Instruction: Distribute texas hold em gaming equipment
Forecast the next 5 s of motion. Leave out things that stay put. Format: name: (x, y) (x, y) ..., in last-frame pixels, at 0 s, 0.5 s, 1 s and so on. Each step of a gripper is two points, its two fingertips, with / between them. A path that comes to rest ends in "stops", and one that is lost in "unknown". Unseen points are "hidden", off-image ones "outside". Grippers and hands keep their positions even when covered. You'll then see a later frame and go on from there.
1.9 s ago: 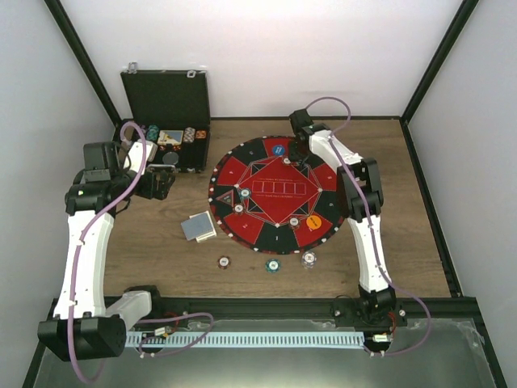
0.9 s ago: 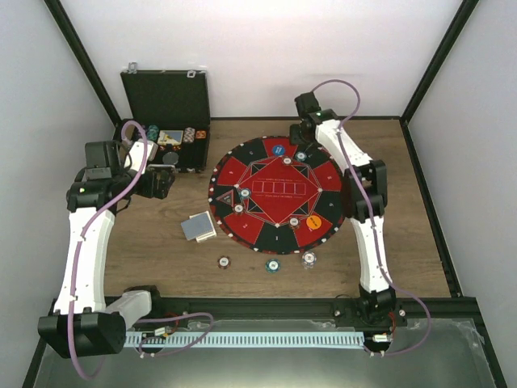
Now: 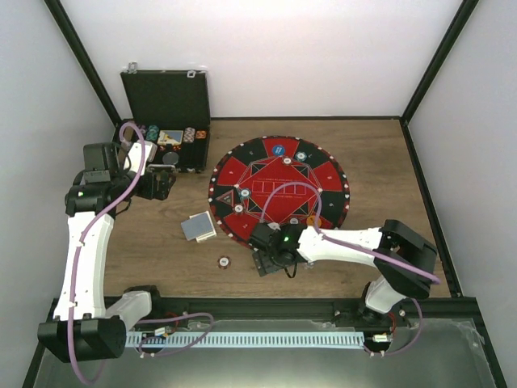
robot's right gripper: (260, 266)/(286, 256) (263, 270)/(281, 263) (263, 268)/(278, 262) (266, 268)/(278, 263) (263, 259)/(275, 254) (293, 211)/(306, 210) (299, 204)/(311, 203) (298, 205)/(310, 204) (295, 207)/(315, 206) (293, 202)/(319, 201) (294, 249)/(321, 248)

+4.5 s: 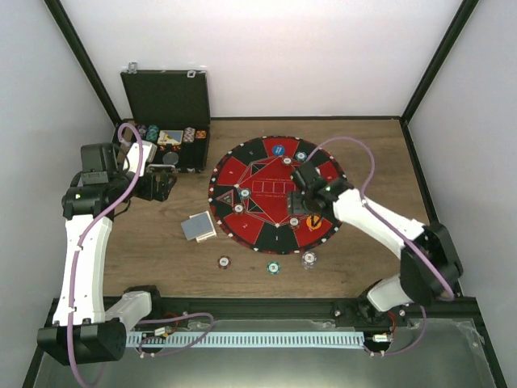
robot's right gripper: (291, 205)/(317, 204) (293, 250)/(321, 248) (297, 255)/(318, 254) (298, 255)/(315, 254) (299, 256)/(316, 255) (302, 257)/(316, 256) (302, 256)/(316, 255) (282, 237)/(295, 235) (247, 224)/(259, 221) (232, 227)/(244, 224) (232, 225)/(243, 221)

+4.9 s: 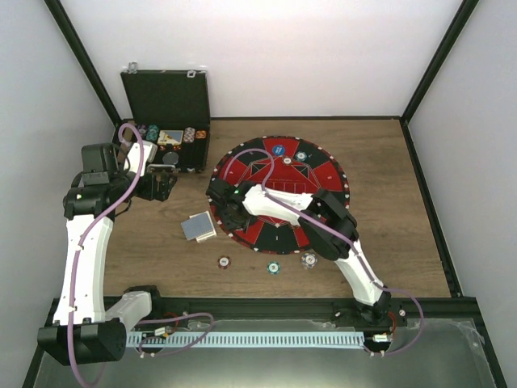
robot's right gripper: (232, 225)/(243, 221) (227, 225)/(247, 219) (252, 228)/(280, 221) (292, 250)/(321, 248) (296, 258)/(322, 257) (296, 258)/(317, 257) (299, 258)/(315, 258) (301, 259)/(314, 258) (300, 243)/(314, 243) (302, 181)/(315, 182) (271, 156)/(282, 157)

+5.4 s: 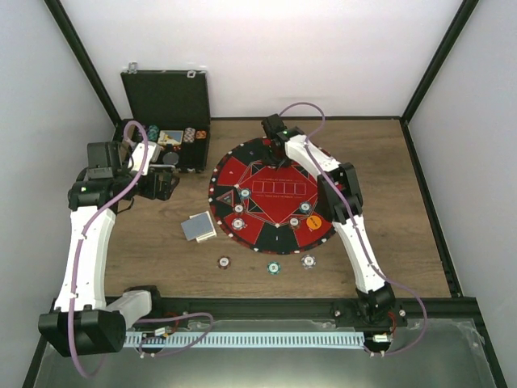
robot's right gripper: (267, 162)/(277, 163) (262, 161)/(276, 162) (259, 151)/(278, 152) (272, 207)/(297, 205) (293, 251)/(319, 252) (297, 259)/(319, 260) (301, 260)/(317, 261) (300, 260)/(316, 260) (302, 260)/(315, 260) (296, 224)/(309, 225) (317, 201)/(329, 203)

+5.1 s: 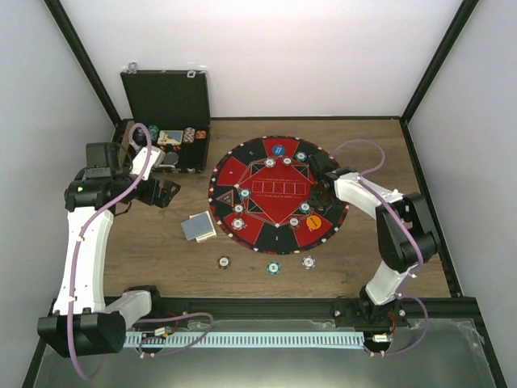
robot's left gripper: (152, 174)/(179, 188) (155, 193)/(178, 212) (163, 205)/(179, 228) (173, 213)/(185, 238) (176, 214)/(185, 240) (181, 217)/(188, 243) (184, 216)/(191, 242) (185, 216)/(192, 242) stops
robot's right gripper: (317, 202)/(329, 204) (314, 201)/(327, 204) (304, 183)/(333, 189) (259, 232)/(288, 230) (250, 239)/(277, 237) stops

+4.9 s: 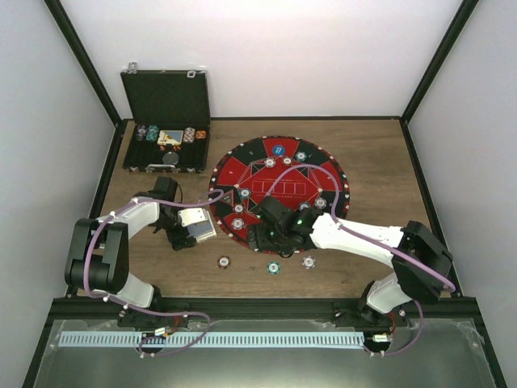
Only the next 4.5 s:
blue-backed card deck: (197, 226) (197, 226) (197, 226) (197, 226) (201, 223) (204, 223) (209, 225) (211, 226) (212, 228) (214, 231)
robot's left gripper: (186, 220)/(193, 245) (187, 222)/(193, 244) (188, 223)/(193, 241) (188, 223)/(193, 240) (186, 222)/(190, 239) (197, 219)/(199, 238) (202, 220)/(204, 240) (203, 221)/(205, 241) (203, 218)/(206, 243) (209, 213)/(213, 245)
robot's right gripper: (247, 238)/(274, 235) (245, 240)/(272, 237) (243, 242)/(270, 239) (243, 242)/(268, 240) (238, 232)/(261, 233) (218, 223)/(232, 230) (216, 224)/(227, 231) (211, 227)/(220, 233) (209, 229)/(211, 230) (210, 235)/(211, 237)

